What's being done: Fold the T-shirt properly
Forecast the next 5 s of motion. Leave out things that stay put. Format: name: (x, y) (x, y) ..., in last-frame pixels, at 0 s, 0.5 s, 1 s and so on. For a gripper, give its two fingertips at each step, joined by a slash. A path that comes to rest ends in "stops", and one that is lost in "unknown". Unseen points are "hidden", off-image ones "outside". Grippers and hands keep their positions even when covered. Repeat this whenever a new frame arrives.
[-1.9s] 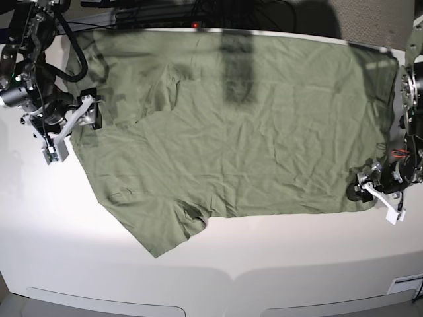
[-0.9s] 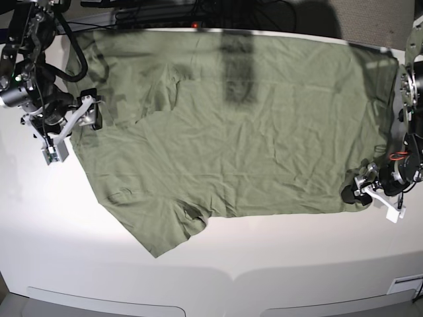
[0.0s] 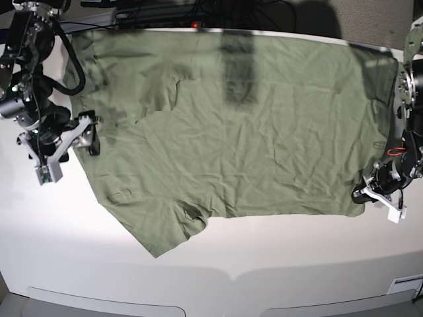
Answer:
robot's right gripper: (98, 155)/(71, 164) (88, 197)/(65, 197) (102, 210)/(83, 205) (120, 202)/(102, 198) (124, 203)/(104, 202) (118, 206)/(96, 208) (105, 209)/(83, 210) (111, 193)/(90, 194) (125, 190)/(106, 191) (109, 195)/(104, 195) (104, 198)/(104, 198)

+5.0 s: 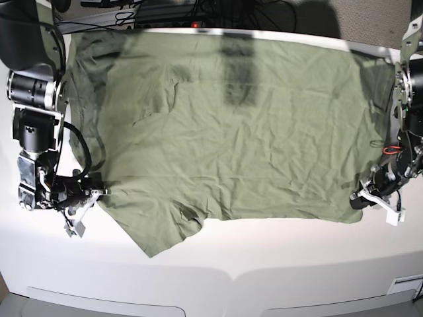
olive green T-shirt: (226, 131) (225, 137) (226, 135) (226, 120) (228, 114) (226, 106) (223, 98) (221, 91) (222, 88) (223, 86) (224, 83)
robot's left gripper: (352, 205)/(351, 205) (350, 204)/(349, 204) (358, 197)/(358, 197) (362, 192)/(362, 192) (373, 188)/(372, 188) (386, 155)/(385, 155) (391, 126)/(390, 126) (388, 110)/(387, 110) (391, 111)/(390, 111) (394, 103)/(393, 102) (401, 103)/(391, 98)
robot's right gripper: (104, 198)/(104, 198) (101, 209)/(101, 209) (101, 188)/(101, 188) (75, 173)/(74, 173) (65, 160)/(64, 160) (68, 141)/(68, 141) (77, 131)/(77, 131) (82, 96)/(81, 97) (80, 100)/(79, 101) (84, 95)/(83, 96) (87, 82)/(70, 91)

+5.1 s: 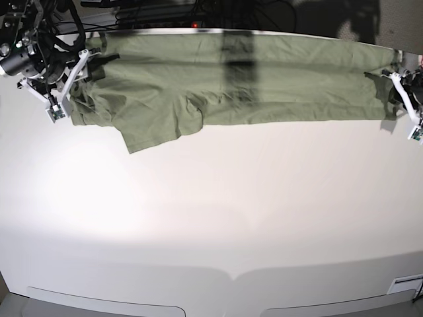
olive green T-shirt: (224, 83) (224, 83) (226, 88) (227, 107) (226, 131) (220, 135) stops
robot's left gripper: (402, 104)/(391, 97) (392, 115)/(380, 109) (360, 98)/(348, 95) (360, 118)/(350, 119) (356, 141)/(346, 143) (347, 148)/(337, 150) stops
robot's right gripper: (87, 82)/(70, 91) (110, 111)/(93, 120) (109, 102)/(93, 108) (103, 115)/(88, 117) (101, 150)/(87, 151) (108, 205)/(94, 207) (129, 198)/(115, 198) (143, 197)/(129, 196) (135, 185)/(135, 185) (138, 199)/(137, 199) (152, 204)/(151, 204)

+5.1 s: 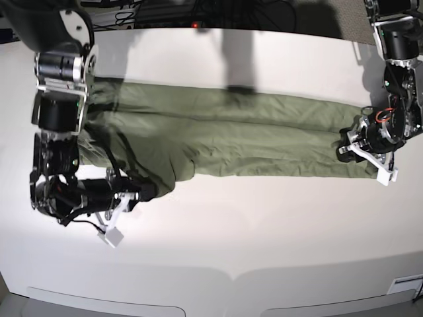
olive green T-shirt: (217, 134) (218, 132) (215, 130) (212, 128) (209, 127) (210, 126) (203, 118) (203, 119) (206, 121) (211, 124) (211, 124)
robot's left gripper: (345, 147)/(335, 149) (345, 146)/(335, 148) (345, 146)/(335, 148) (345, 146)/(335, 148) (345, 147)/(335, 149) (369, 167)/(357, 166) (367, 161)/(355, 161) (353, 129)/(341, 128) stops
robot's right gripper: (152, 197)/(151, 197) (160, 135)/(159, 136) (173, 65)/(173, 65) (147, 57)/(147, 57) (124, 77)/(123, 78) (113, 76)/(113, 77) (61, 71)/(60, 72) (66, 74)/(65, 75) (61, 125)/(61, 126) (98, 168)/(98, 168) (89, 172)/(88, 172)

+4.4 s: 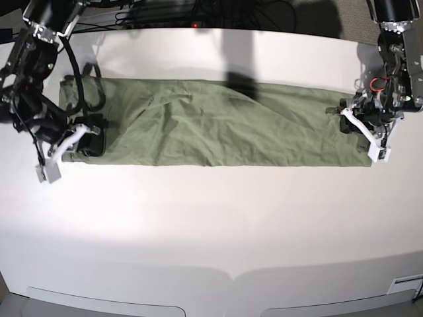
olive green T-shirt: (211, 124) (211, 124) (211, 124) (210, 124) (210, 125) (211, 130) (213, 136) (214, 141) stops
robot's left gripper: (352, 127)/(341, 126) (352, 127)/(341, 126) (352, 127)/(341, 126) (352, 128)/(340, 127) (348, 130)/(336, 129) (351, 147)/(339, 147) (371, 165)/(360, 165) (378, 164)/(354, 164) (390, 160)/(366, 157) (407, 182)/(385, 177) (390, 158)/(373, 162)
robot's right gripper: (98, 157)/(98, 157) (88, 174)/(87, 175) (95, 163)/(83, 167) (92, 185)/(79, 188) (113, 138)/(101, 140) (116, 144)/(105, 145) (110, 148)/(98, 149) (108, 165)/(96, 168) (112, 188)/(99, 194) (113, 188)/(100, 194) (113, 182)/(101, 188)

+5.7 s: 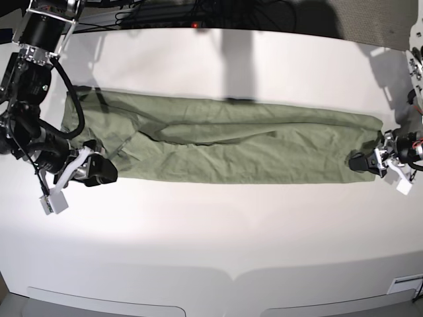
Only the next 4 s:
olive green T-shirt: (214, 141) (214, 140) (214, 141) (207, 142) (195, 143) (194, 144) (189, 144) (182, 142) (174, 141)
robot's left gripper: (360, 141)/(348, 149) (355, 140)/(345, 149) (356, 148)/(355, 149) (340, 170)/(339, 170) (300, 172)/(299, 173) (307, 183)/(306, 183) (300, 185)/(298, 184) (262, 184)/(260, 184) (257, 159)/(254, 158)
robot's right gripper: (113, 182)/(101, 188) (113, 182)/(101, 188) (113, 187)/(100, 193) (111, 214)/(96, 222) (107, 228)/(93, 236) (107, 227)/(92, 235) (114, 227)/(99, 235) stops

